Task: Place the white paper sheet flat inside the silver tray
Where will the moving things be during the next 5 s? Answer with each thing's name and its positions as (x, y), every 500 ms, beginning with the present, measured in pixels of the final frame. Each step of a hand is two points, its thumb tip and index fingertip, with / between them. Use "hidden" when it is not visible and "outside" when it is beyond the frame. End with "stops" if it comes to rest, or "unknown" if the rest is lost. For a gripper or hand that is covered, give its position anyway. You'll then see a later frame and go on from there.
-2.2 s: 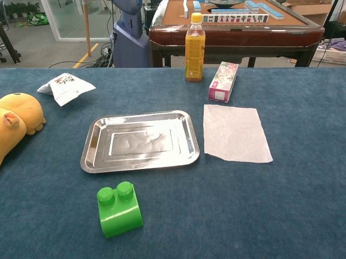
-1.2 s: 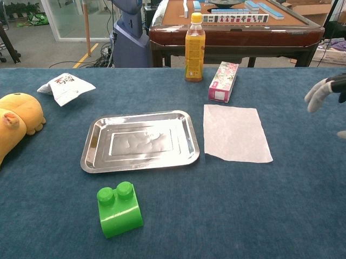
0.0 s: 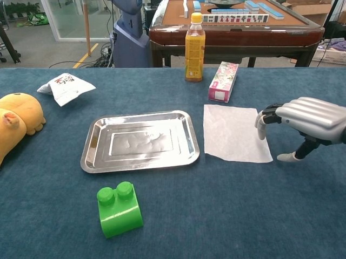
white paper sheet: (235, 134) (234, 134) (231, 132) (224, 123) (213, 103) (179, 110) (159, 127) (149, 132) (133, 137) (139, 139) (145, 141)
silver robot hand: (278, 158)/(262, 139) (271, 159)/(256, 142) (260, 153)/(250, 142) (248, 132)/(245, 127) (229, 93)/(226, 90) (200, 89)/(197, 87) (183, 103)/(180, 102) (177, 112)/(174, 111) (162, 118)/(160, 117) (170, 123)/(169, 117) (181, 130)/(178, 117)

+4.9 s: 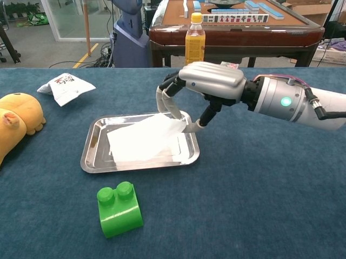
white paper sheet: (144, 139) (147, 147) (147, 148) (147, 148) (147, 148) (147, 148) (147, 148) (143, 150) (136, 154) stops
silver robot hand: (180, 129)/(180, 118) (193, 127)/(171, 101) (198, 101)/(171, 84) (198, 80)/(174, 85) (195, 87)/(175, 99) (191, 100)/(176, 113) (184, 109)/(171, 120) (169, 113)/(157, 123) (151, 115)/(139, 126) (148, 114)/(132, 126) (154, 133)/(133, 149)

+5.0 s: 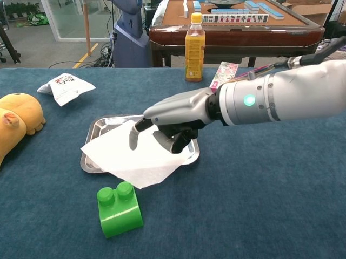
white paper sheet: (136, 154) (136, 153) (137, 151) (140, 144) (145, 141) (148, 139) (150, 137) (150, 137) (150, 137) (145, 139) (139, 142)
silver robot hand: (154, 133)/(133, 149) (133, 159)/(111, 178) (144, 164)/(124, 181) (164, 158)/(145, 175) (180, 149)/(161, 166) (188, 142)/(169, 158) (188, 136)/(170, 151) (185, 116)/(166, 130) (192, 108)/(178, 120) (185, 117)/(172, 128) (180, 119)/(167, 132)

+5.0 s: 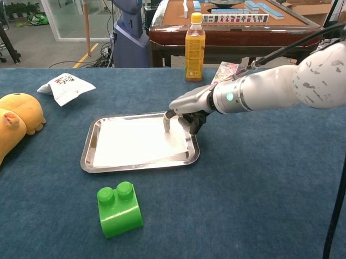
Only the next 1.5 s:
silver robot hand: (180, 119)/(167, 132) (178, 112)/(165, 123) (226, 62)/(203, 72) (334, 69)/(305, 51)

